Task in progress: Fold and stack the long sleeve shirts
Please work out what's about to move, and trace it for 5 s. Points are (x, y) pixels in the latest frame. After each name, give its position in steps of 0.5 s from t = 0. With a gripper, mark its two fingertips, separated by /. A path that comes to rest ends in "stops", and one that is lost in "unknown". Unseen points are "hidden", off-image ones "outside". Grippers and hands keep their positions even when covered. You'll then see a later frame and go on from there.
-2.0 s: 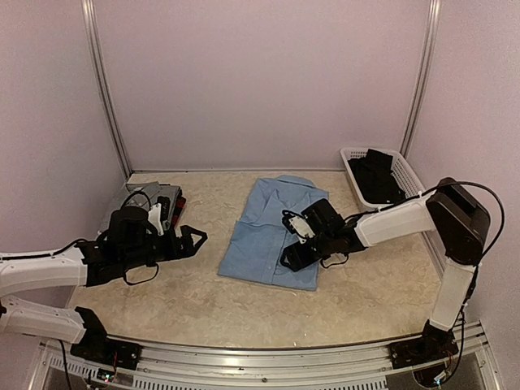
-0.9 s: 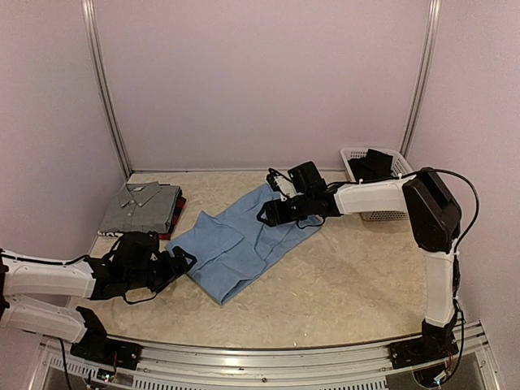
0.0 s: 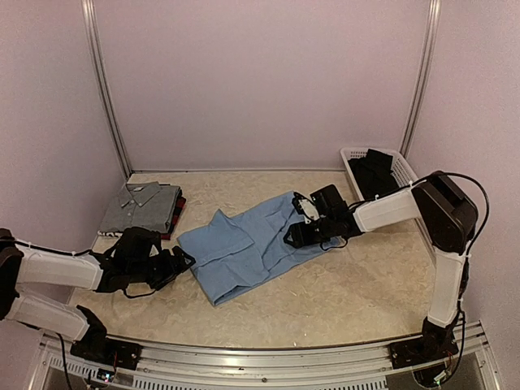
light blue long sleeve shirt: (253, 246) (265, 249) (266, 249) (270, 249) (270, 249) (270, 249) (270, 249) (267, 250) (247, 253) (228, 257) (227, 262)
robot's left gripper: (175, 274)/(194, 260) (190, 269)/(206, 258) (205, 268)/(216, 259) (206, 270)/(216, 261) (204, 270)/(215, 261) (208, 269)/(218, 259) (214, 269)/(220, 261) (216, 268)/(217, 267) (197, 259)/(198, 259) (169, 264)/(169, 264) (158, 264)/(159, 264)
robot's right gripper: (286, 240)/(300, 237) (296, 245)/(311, 242) (290, 237)/(306, 234) (256, 246)/(270, 238) (238, 263)/(249, 255) (236, 263)/(247, 256) (236, 264)/(246, 257) (235, 265)/(245, 258) (241, 259)/(255, 249) (274, 235)/(289, 228) (261, 247)/(274, 238)

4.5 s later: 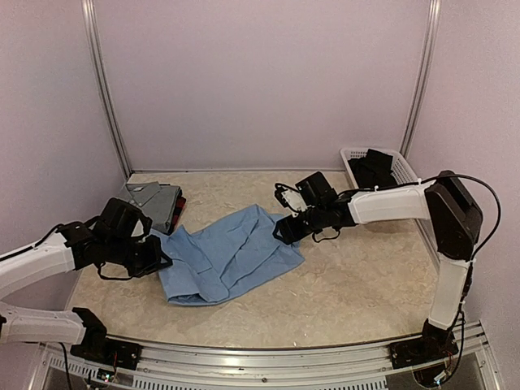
light blue long sleeve shirt: (228, 257) (227, 261) (225, 266) (234, 265) (245, 264) (251, 266) (254, 268) (254, 267) stops
robot's left gripper: (170, 263)/(171, 262) (158, 265)/(159, 265) (170, 251)/(170, 251) (203, 244)/(204, 244) (234, 235)/(237, 234) (263, 238)/(266, 237) (250, 241)/(255, 240) (201, 235)/(208, 233) (191, 234)/(198, 232) (189, 235)/(195, 232) (185, 239)/(192, 237)
robot's right gripper: (273, 236)/(289, 229) (262, 246)/(275, 238) (259, 264)/(272, 255) (254, 270)/(267, 260) (264, 272)/(278, 263) (277, 271)/(291, 265) (276, 265)/(291, 261) (250, 241)/(273, 234) (238, 259)/(262, 250) (246, 258)/(252, 256) (246, 250)/(246, 250)

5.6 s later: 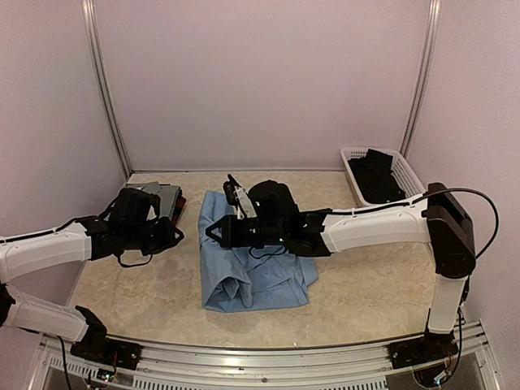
light blue long sleeve shirt: (250, 258) (231, 263) (255, 263) (274, 264) (284, 264) (271, 265) (240, 269) (251, 272) (244, 281) stops
robot's left gripper: (176, 238)/(182, 235) (167, 236)/(173, 233) (169, 237)/(175, 234) (179, 240)/(185, 237) (189, 247)/(196, 244) (179, 241)/(185, 238) (173, 238)/(180, 235) (174, 239)/(180, 235) (174, 239)/(180, 236) (176, 239)/(182, 236) (178, 241)/(184, 238)
robot's right gripper: (207, 233)/(207, 233) (204, 235)/(204, 236) (251, 245)/(251, 245) (275, 235)/(277, 236) (275, 236)/(275, 236) (228, 231)/(228, 231) (216, 236)/(216, 237) (257, 247)/(257, 247) (275, 242)/(277, 247) (239, 245)/(259, 247) (233, 293)/(252, 285)

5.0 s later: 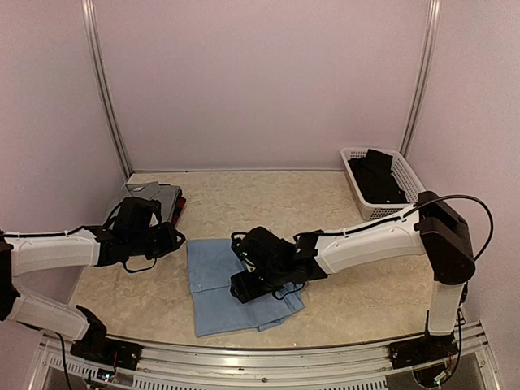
light blue long sleeve shirt: (243, 284) (257, 283) (304, 265) (286, 265) (280, 266) (280, 266) (280, 266) (275, 257) (270, 263) (265, 274) (267, 279)
robot's left gripper: (178, 241)/(184, 238) (178, 243)/(184, 240) (178, 243)/(184, 240) (164, 239)/(170, 236) (167, 234)/(176, 230) (213, 247)/(228, 243) (222, 253)/(231, 251) (218, 240)/(218, 240) (204, 252)/(204, 252) (191, 271)/(194, 270) (182, 260)/(196, 255)
robot's right gripper: (232, 293)/(252, 284) (263, 286)/(263, 286) (311, 258)/(312, 258) (229, 276)/(238, 268) (225, 273)/(252, 254) (297, 265)/(322, 256) (299, 273)/(322, 266) (304, 273)/(326, 266) (315, 266)/(336, 259) (318, 270)/(338, 258) (320, 267)/(341, 255)

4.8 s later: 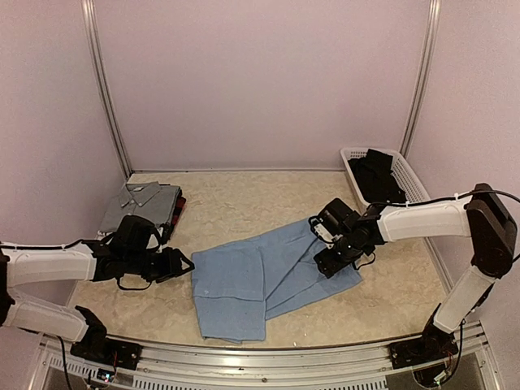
light blue long sleeve shirt: (267, 279) (267, 279) (265, 269) (272, 260) (275, 256) (275, 256) (275, 256) (274, 255) (272, 253) stops
robot's left gripper: (181, 271)/(193, 266) (187, 242)/(204, 238) (205, 232)/(222, 234) (223, 244)/(239, 249) (243, 237)/(253, 242) (252, 240)/(254, 241) (249, 239)/(250, 239) (243, 234)/(243, 234) (232, 231)/(232, 231) (227, 233)/(227, 233) (222, 235)/(228, 234)
robot's right gripper: (320, 269)/(340, 256) (320, 272)/(341, 261) (313, 252)/(332, 239) (317, 230)/(331, 213) (317, 233)/(331, 216) (317, 239)/(331, 222) stops

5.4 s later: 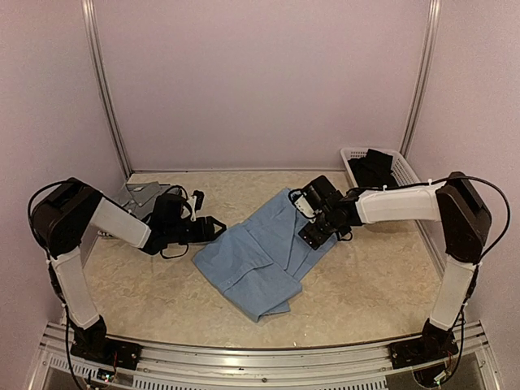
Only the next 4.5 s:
robot's left gripper: (212, 229)/(225, 228) (200, 221)/(217, 219) (204, 227)/(221, 225) (204, 228)/(222, 227) (202, 227)/(220, 226) (200, 228)/(219, 227) (200, 228)/(219, 227) (205, 231)/(224, 232) (201, 239)/(222, 242) (193, 235)/(216, 237)
robot's right gripper: (307, 238)/(326, 218) (286, 263)/(312, 249) (282, 286)/(306, 285) (279, 292)/(293, 293) (276, 275)/(276, 275) (270, 256)/(270, 256) (292, 260)/(292, 260) (294, 273)/(303, 267) (290, 285)/(309, 270) (273, 296)/(292, 274)

